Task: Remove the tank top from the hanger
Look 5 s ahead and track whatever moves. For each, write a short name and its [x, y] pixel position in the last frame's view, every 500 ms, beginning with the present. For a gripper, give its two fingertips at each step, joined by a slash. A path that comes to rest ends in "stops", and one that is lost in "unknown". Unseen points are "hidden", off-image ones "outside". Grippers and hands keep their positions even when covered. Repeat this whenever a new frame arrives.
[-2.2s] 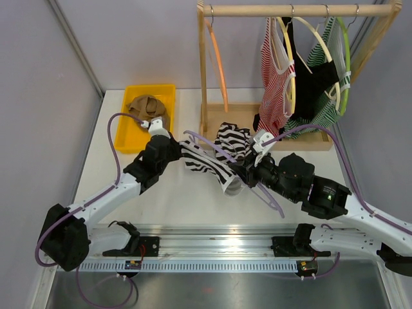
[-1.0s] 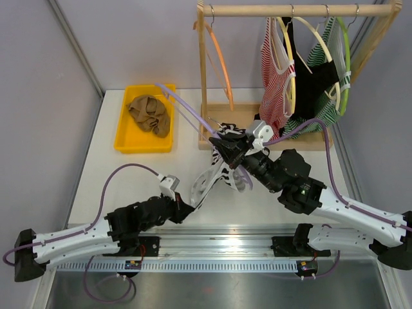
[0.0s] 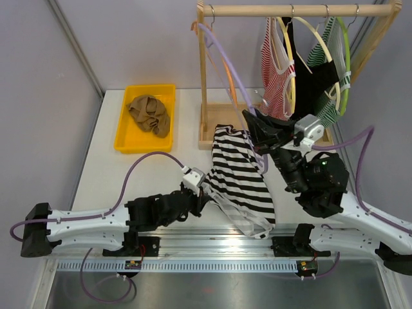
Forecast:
black-and-white striped tank top: [240, 182] [239, 177] [235, 175] stops
purple hanger: [236, 98] [293, 104] [270, 119] [260, 92] [250, 67] [241, 53] [236, 56] [231, 52] [229, 56] [226, 61] [223, 63]
orange hanger: [218, 64] [218, 64] [218, 64] [218, 64] [218, 64] [218, 64] [218, 64] [214, 64] [211, 64] stops
robot's left gripper: [210, 196]/[210, 196] [206, 166]/[206, 166] [198, 149]/[219, 155] [192, 147]/[214, 153] [183, 147]/[206, 152] [175, 152]/[198, 156] [173, 155]/[195, 159] [172, 154]/[194, 158] [170, 158]/[192, 161] [181, 163]/[202, 167] [211, 166]/[231, 174]
robot's right gripper: [247, 108]/[249, 107] [301, 107]/[303, 106] [267, 115]/[269, 115] [265, 76]/[268, 75] [243, 49]/[246, 48] [232, 30]/[234, 29] [225, 37]/[227, 36] [217, 45]/[238, 40] [229, 43]/[253, 34] [253, 88]/[280, 77] [276, 138]/[302, 130]

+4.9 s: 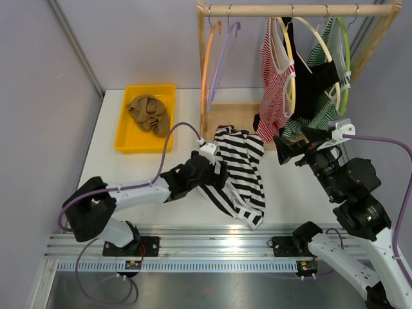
black-and-white striped tank top: [233, 175] [233, 175] [236, 175] [231, 175] [215, 177] [181, 166] [151, 144] [144, 119] [141, 104] [152, 119] [151, 118]
robot's left gripper: [208, 168]/[227, 175] [220, 163]/[239, 169] [226, 158]/[245, 164] [231, 162]/[231, 162] [208, 163]/[208, 163] [165, 148]/[165, 148] [137, 111]/[137, 111] [129, 68]/[129, 68] [126, 75]/[126, 75] [142, 102]/[142, 102] [135, 113]/[147, 110]
robot's right gripper: [275, 135]/[301, 127] [281, 143]/[307, 136] [281, 144]/[306, 137] [281, 144]/[307, 137] [283, 145]/[308, 138] [284, 144]/[310, 138] [284, 144]/[309, 138] [281, 143]/[306, 138] [278, 143]/[303, 137] stops

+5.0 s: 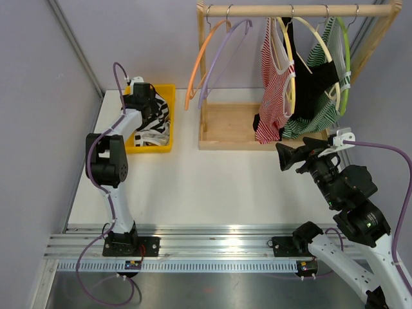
red-and-white striped tank top: [274, 87] [274, 87] [274, 87] [274, 87] [274, 87] [274, 87] [274, 87] [275, 86] [278, 86] [278, 108] [274, 133]
yellow hanger: [286, 66] [286, 66] [286, 66] [286, 66] [286, 66] [286, 66] [284, 65] [286, 63] [292, 65] [294, 102] [289, 136]
robot's left gripper: [132, 114]/[150, 109] [120, 100]/[142, 92] [144, 112]/[169, 108] [140, 132]/[166, 130] [139, 134]/[165, 131] [138, 134]/[164, 132] [138, 134]/[164, 132] [138, 134]/[164, 132] [138, 135]/[164, 132] [140, 138]/[165, 136] [147, 141]/[172, 140]
robot's right gripper: [278, 143]/[303, 137] [277, 142]/[302, 137] [273, 144]/[298, 138] [277, 131]/[304, 129] [278, 78]/[308, 76] [278, 41]/[305, 37] [276, 38]/[287, 36] [281, 38]/[284, 37] [289, 34]/[292, 33] [291, 76]/[293, 76] [285, 121]/[287, 120]

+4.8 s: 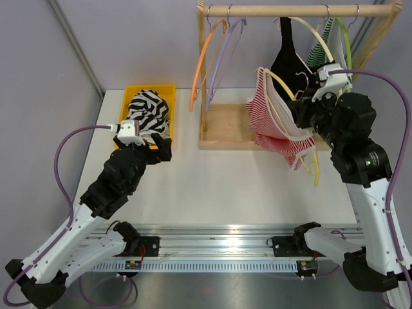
red-and-white striped tank top: [278, 122] [270, 145] [263, 159] [263, 163] [263, 164] [260, 163] [254, 161] [253, 160] [253, 159] [259, 163] [255, 180]
yellow hanger: [294, 124] [284, 151] [277, 168] [274, 173] [274, 173] [268, 171] [266, 172] [268, 171] [268, 170] [274, 163] [271, 152]
robot's left gripper: [146, 140]/[170, 139] [154, 139]/[177, 140] [199, 141]/[221, 149] [214, 138]/[236, 145] [224, 139]/[225, 139] [216, 139]/[216, 139] [203, 132]/[203, 132] [200, 129]/[200, 129] [209, 137]/[209, 137] [222, 175]/[222, 175] [228, 233]/[228, 233]
robot's right gripper: [291, 102]/[293, 102] [282, 132]/[284, 131] [265, 154]/[267, 153] [265, 157]/[267, 156] [265, 158]/[266, 157] [262, 156]/[263, 155] [261, 156]/[263, 155] [261, 157]/[263, 156] [265, 156]/[266, 155] [273, 148]/[275, 147] [278, 129]/[280, 129]

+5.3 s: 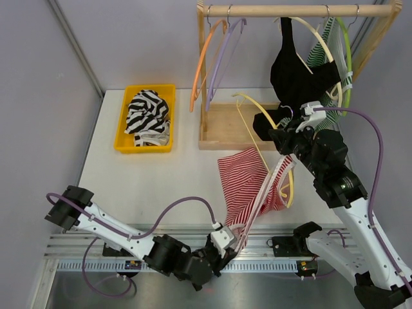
purple hanger: [224, 61] [224, 61] [224, 61] [226, 62] [226, 63] [228, 63] [227, 64] [227, 63] [230, 63] [225, 63] [216, 62]
red-and-white striped tank top: [252, 191] [252, 192] [252, 208] [252, 204] [251, 197] stops
yellow hanger: [269, 145] [265, 142] [263, 99] [269, 112] [280, 130] [278, 120] [269, 86] [256, 60] [245, 53] [235, 55] [234, 60]
robot's left gripper: [236, 254]/[237, 254] [234, 253]/[234, 253] [226, 257]/[226, 257] [226, 230]/[226, 230] [229, 178]/[229, 179] [215, 169]/[237, 181] [197, 161]/[221, 169] [181, 162]/[205, 167] [171, 162]/[195, 166] stops
robot's right gripper: [273, 130]/[275, 129] [267, 125]/[269, 125] [265, 87]/[267, 86] [269, 97]/[271, 96] [281, 113]/[284, 113] [280, 108]/[282, 107] [271, 65]/[273, 64] [255, 32]/[257, 32] [241, 35]/[243, 34] [234, 35]/[239, 34] [221, 50]/[246, 41]

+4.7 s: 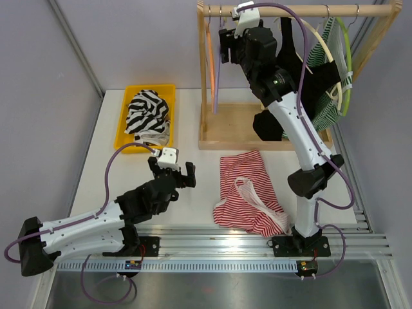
purple hanger: [218, 63] [213, 61] [210, 61] [210, 61] [216, 62] [221, 63] [226, 63] stops
red-and-white striped tank top: [250, 197] [250, 197] [250, 197] [250, 197] [250, 197] [249, 196] [249, 194] [230, 183] [191, 160] [161, 136] [154, 115]
yellow hanger: [230, 58] [236, 62] [236, 62] [237, 62] [240, 64] [243, 63] [247, 62] [247, 61] [247, 60] [245, 62] [242, 63]
orange hanger: [210, 64] [203, 62] [202, 61] [203, 62] [206, 63] [210, 64] [214, 64] [217, 63] [219, 61] [217, 63] [216, 64]
robot's left gripper: [170, 162]/[194, 165] [170, 163]/[194, 166] [180, 166]/[203, 172] [204, 177]/[224, 187] [247, 192]/[265, 208] [248, 206]/[265, 222] [254, 210]/[256, 211] [226, 202]/[226, 202] [185, 158]/[185, 158] [152, 130]/[152, 130] [142, 105]/[142, 105]
robot's right gripper: [223, 44]/[245, 38] [229, 51]/[259, 42] [258, 98]/[288, 90] [268, 139]/[295, 135] [277, 143]/[305, 142] [280, 143]/[308, 142] [283, 143]/[311, 143] [283, 143]/[311, 143] [283, 144]/[311, 144] [281, 145]/[309, 145] [279, 145]/[307, 145]

